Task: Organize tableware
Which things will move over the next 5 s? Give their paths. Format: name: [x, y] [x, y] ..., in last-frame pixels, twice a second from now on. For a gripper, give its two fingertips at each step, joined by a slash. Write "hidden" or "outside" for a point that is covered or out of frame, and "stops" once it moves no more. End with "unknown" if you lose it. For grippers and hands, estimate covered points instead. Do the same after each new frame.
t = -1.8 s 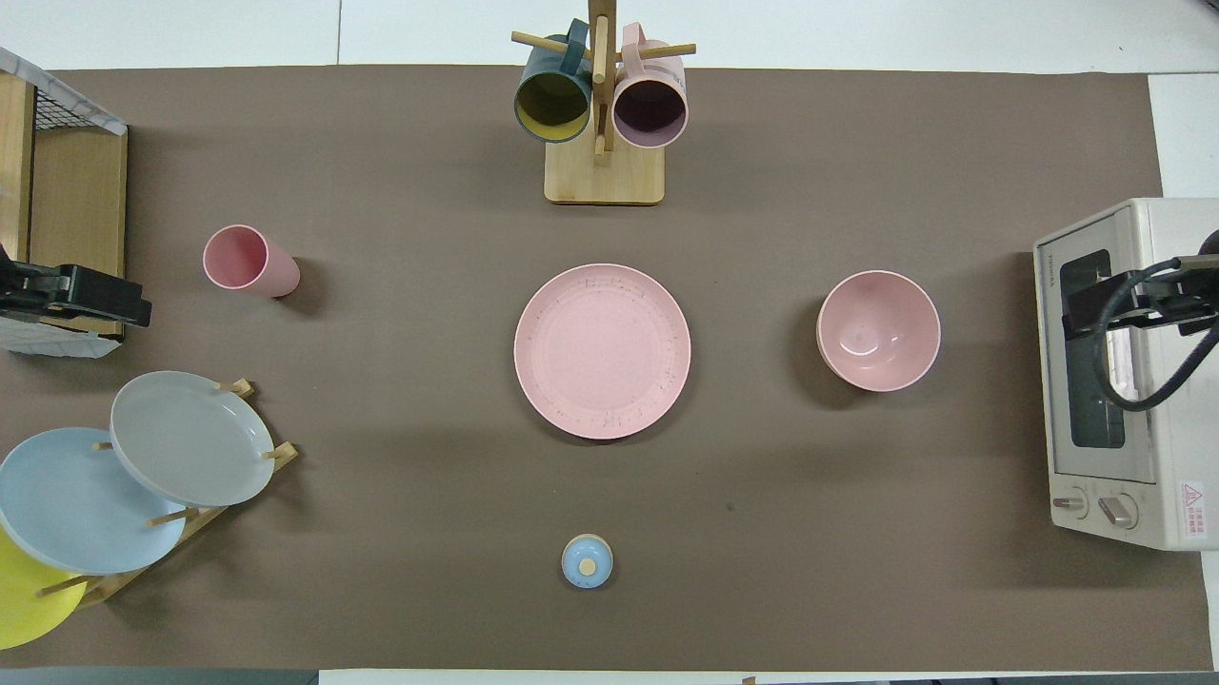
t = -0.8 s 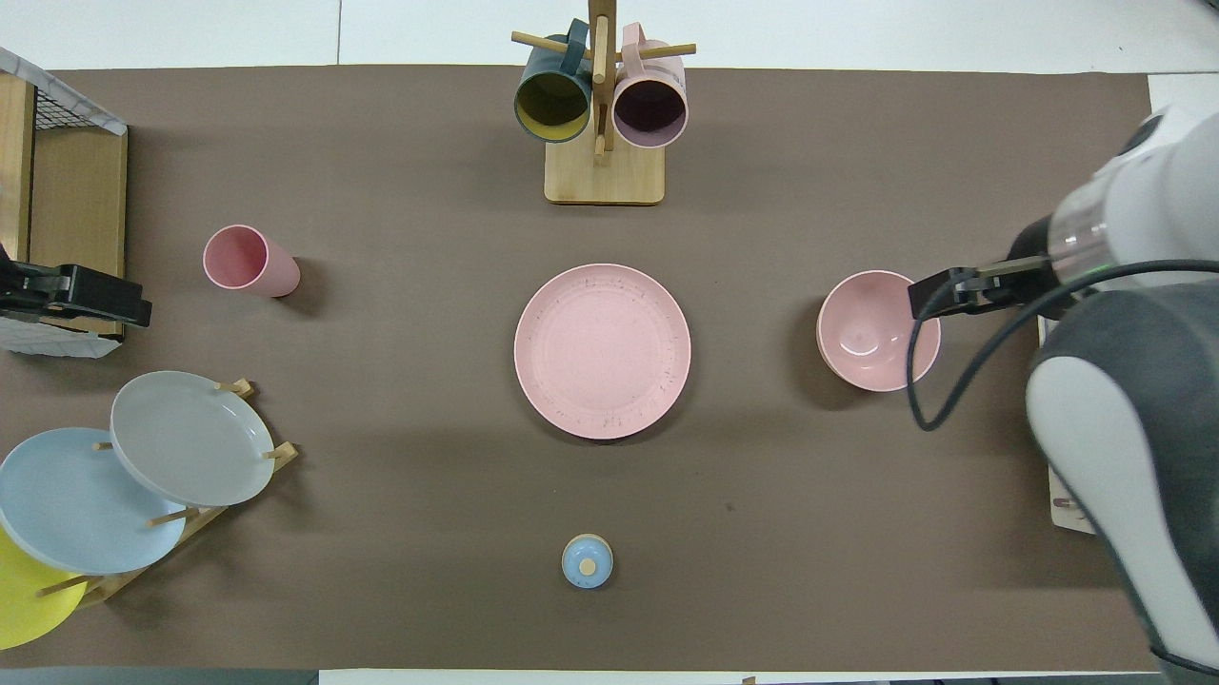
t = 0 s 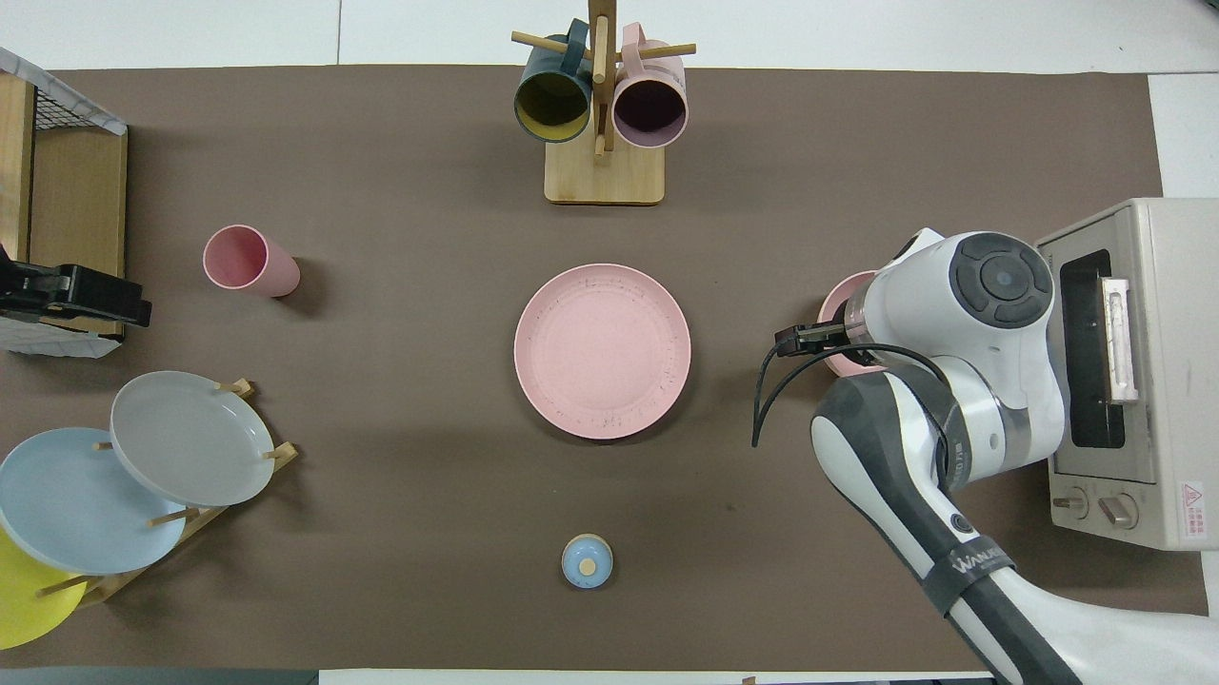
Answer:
pink bowl: [878, 331] [878, 331] [863, 332] [725, 343] [633, 350] [605, 352] stops
pink cup: [250, 261] [250, 261] [250, 261] [250, 261] [250, 261] [250, 261] [250, 261] [250, 261] [250, 268] [235, 253] [366, 265]
robot's left gripper: [137, 311]/[33, 309] [137, 311]/[33, 309] [137, 311]/[33, 309] [137, 311]/[33, 309] [143, 309]/[39, 308] [236, 271]/[153, 275] [281, 240]/[210, 256] [288, 243]/[223, 261] [287, 267]/[270, 271] [259, 242]/[255, 243] [418, 246]/[413, 247]
robot's right gripper: [861, 339]/[791, 346] [839, 349]/[791, 354] [814, 347]/[810, 348] [713, 331]/[708, 332] [550, 356]/[546, 356] [552, 356]/[548, 356] [549, 354]/[543, 354] [612, 296]/[551, 293] [939, 267]/[836, 271] [1138, 289]/[1030, 299] [1151, 316]/[1046, 325]

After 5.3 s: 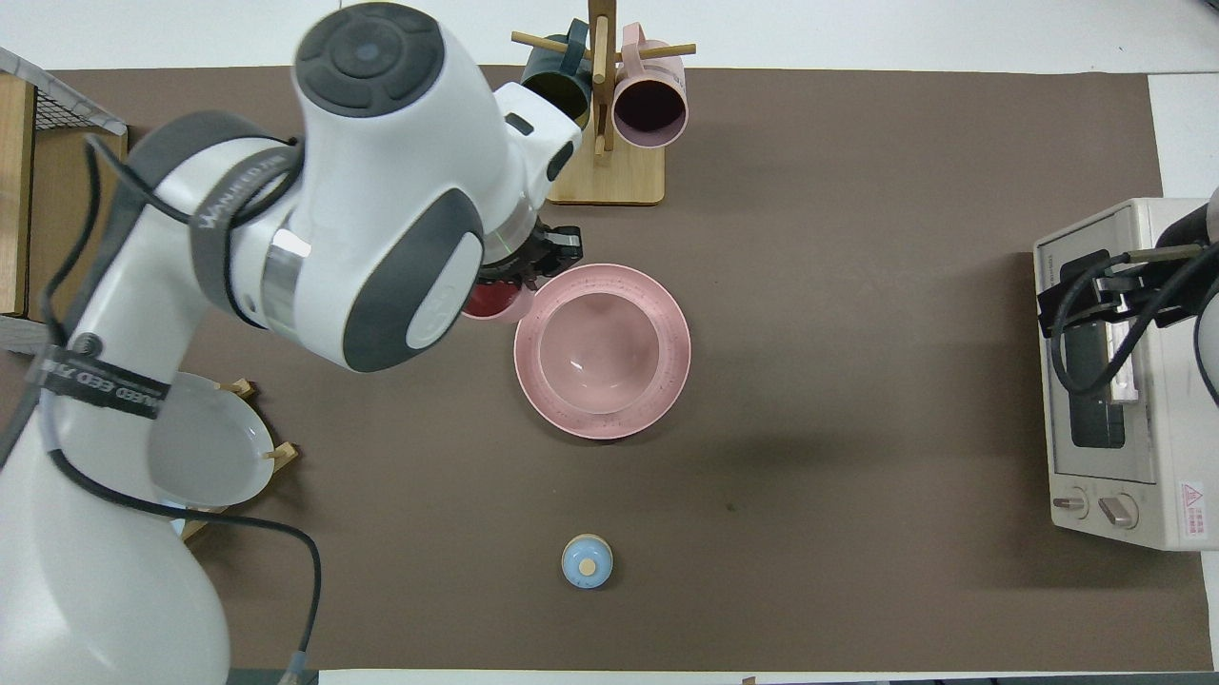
pink cup: [495, 285] hidden hidden hidden hidden hidden [598, 344] stops
robot's left gripper: [539, 279]/[534, 279] [601, 299]/[596, 300] [613, 308]/[608, 309] [622, 323]/[617, 324] [635, 323]/[606, 329] [627, 301]/[550, 320] [409, 246]/[315, 273] [207, 292]/[107, 311] [194, 309]/[96, 327] [145, 325]/[37, 341] [146, 316]/[38, 324]
robot's right gripper: [1152, 316]/[1047, 325] [1186, 319]/[1080, 324] stops

